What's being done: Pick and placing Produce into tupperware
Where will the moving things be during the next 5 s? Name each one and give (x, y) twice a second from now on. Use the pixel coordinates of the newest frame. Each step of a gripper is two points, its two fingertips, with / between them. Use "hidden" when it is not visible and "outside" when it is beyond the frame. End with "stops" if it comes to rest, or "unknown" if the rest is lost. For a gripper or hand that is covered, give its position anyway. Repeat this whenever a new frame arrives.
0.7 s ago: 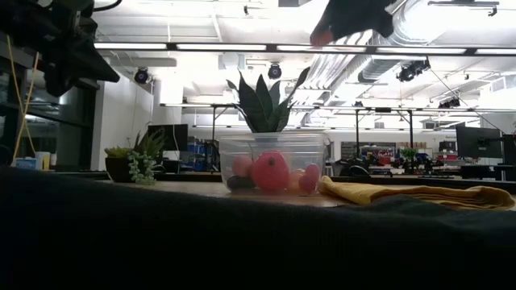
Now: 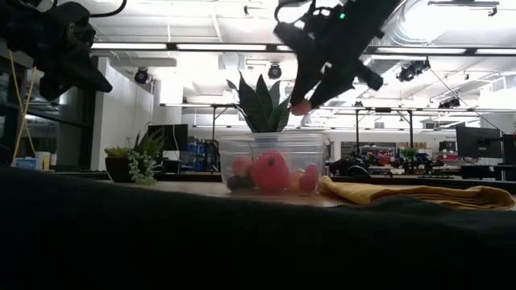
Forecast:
small red fruit: (301, 107) (296, 124) (296, 168) (292, 170) stops
robot's left gripper: (110, 90)/(110, 90) (110, 90)/(110, 90) (110, 90)/(110, 90) outside outside outside (126, 10)/(126, 10) (124, 41)/(124, 41) (115, 48)/(115, 47) stops
robot's right gripper: (295, 101)/(306, 105) (291, 121)/(303, 125) (284, 123)/(301, 129) (279, 22)/(290, 39) outside outside outside outside outside outside outside

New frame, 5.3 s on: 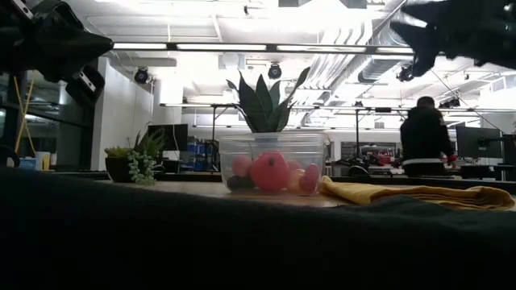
robot's right gripper: (401, 2)/(391, 16) (396, 62)/(386, 71) (408, 43)/(396, 55) (419, 40)/(406, 52) (407, 66)/(398, 77) stops

